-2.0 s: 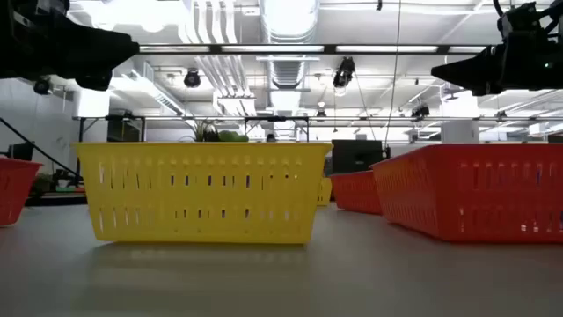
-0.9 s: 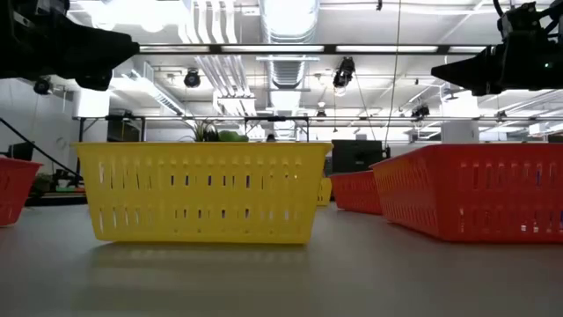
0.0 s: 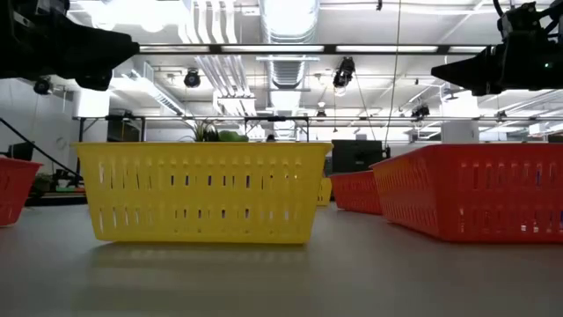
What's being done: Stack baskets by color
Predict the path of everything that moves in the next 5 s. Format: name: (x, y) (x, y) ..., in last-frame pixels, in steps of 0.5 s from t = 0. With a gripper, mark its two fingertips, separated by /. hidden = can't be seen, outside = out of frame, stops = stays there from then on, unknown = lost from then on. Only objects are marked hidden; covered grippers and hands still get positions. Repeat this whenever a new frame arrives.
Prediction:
robot's left gripper: (135, 53)/(129, 49) (135, 53)/(129, 49) (133, 40)/(127, 30) outside outside outside (145, 7)/outside (149, 14)/(144, 4) (148, 13)/(143, 3) outside outside
robot's right gripper: (428, 87)/(428, 87) (428, 87)/(428, 87) (429, 87)/(429, 87) (428, 85)/(428, 85) (436, 39)/(436, 39) (427, 7)/(427, 7) outside (339, 5)/(339, 5) (403, 5)/(403, 5) (449, 9)/(432, 27) (557, 89)/(510, 111)

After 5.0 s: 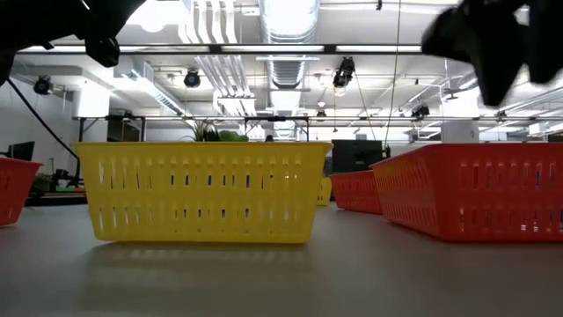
red plastic basket: (491, 191) (491, 191) (490, 174) (488, 152) (439, 105) (376, 51) (379, 82) (382, 114) (384, 145) (386, 156) (387, 166)
robot's right gripper: (557, 89)/(510, 111) outside/(556, 173) outside outside (548, 36)/(547, 36) (433, 52)/(432, 52) (405, 80)/(405, 80) (412, 115)/(412, 115) (418, 141)/(418, 141) (416, 152)/(416, 152) (416, 156)/(416, 156)

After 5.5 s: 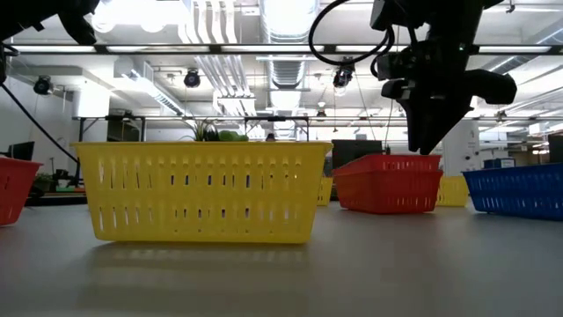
robot's left gripper: outside outside outside outside (195, 10)/outside (227, 49)/(231, 38) (248, 97)/(256, 91) (249, 159)/(258, 157) (248, 164)/(257, 163) (247, 179)/(256, 179) (251, 180)/(253, 180)
robot's right gripper: (420, 156)/(412, 153) (414, 126)/(409, 128) (353, 81)/(352, 81) (366, 65)/(364, 66) (380, 43)/(378, 43) (380, 44)/(379, 45) (396, 54)/(394, 55) (419, 76)/(417, 77) (422, 81)/(420, 81) stops

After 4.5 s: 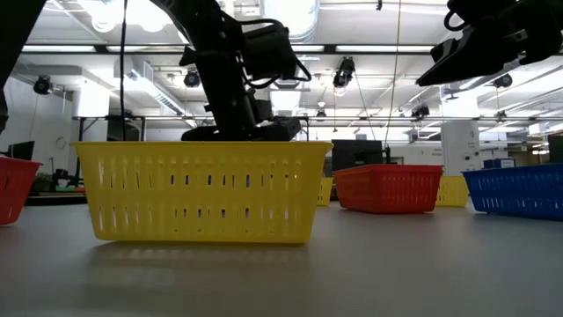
blue plastic basket: (214, 188) (214, 188) (213, 181) (186, 138) (156, 115) (134, 121) (128, 131) (134, 144) (135, 150) (130, 163) (124, 181)
robot's left gripper: (247, 179)/(256, 179) (251, 180)/(253, 180) (249, 172)/(249, 172) (197, 112)/(197, 112) (130, 101)/(130, 101) (122, 108)/(122, 108) (126, 127)/(126, 127) (136, 134)/(136, 134) (136, 138)/(136, 138) (140, 144)/(139, 145) (129, 148)/(128, 150)

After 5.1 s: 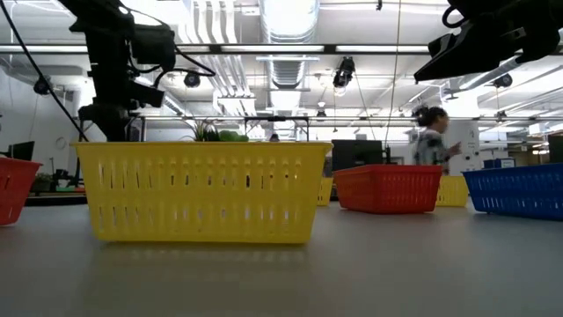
robot's left gripper: (123, 147)/(122, 148) (125, 147)/(124, 148) (183, 117)/(182, 115) (212, 76)/(212, 73) (228, 69)/(228, 66) (202, 52)/(198, 48) (207, 50)/(203, 48) (200, 32)/(197, 30) outside outside outside
robot's right gripper: (418, 75)/(416, 76) (418, 75)/(416, 76) (418, 75)/(416, 76) (416, 77)/(415, 77) (408, 66)/(406, 67) (380, 61)/(376, 65) (339, 49)/(335, 57) (313, 42)/(312, 54) (280, 113)/(281, 124) (267, 166)/(270, 169) (244, 194)/(245, 194)

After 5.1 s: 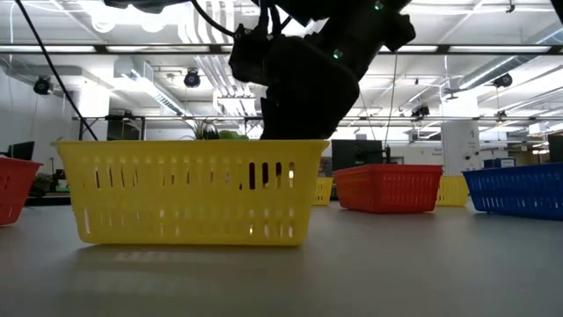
yellow plastic basket: (191, 192) (251, 134) (294, 94) (302, 97) (298, 127) (293, 158) (294, 165) (297, 167) stops
robot's left gripper: outside outside outside outside outside (199, 6)/(197, 5) stops
robot's right gripper: (244, 191)/(244, 191) (261, 135)/(261, 135) (306, 90)/(306, 90) (311, 111)/(311, 111) (300, 141)/(300, 141) (296, 160)/(296, 160) (297, 166)/(297, 166) (306, 166)/(307, 168) (301, 154)/(303, 157) (292, 158)/(292, 159) (268, 150)/(268, 150)

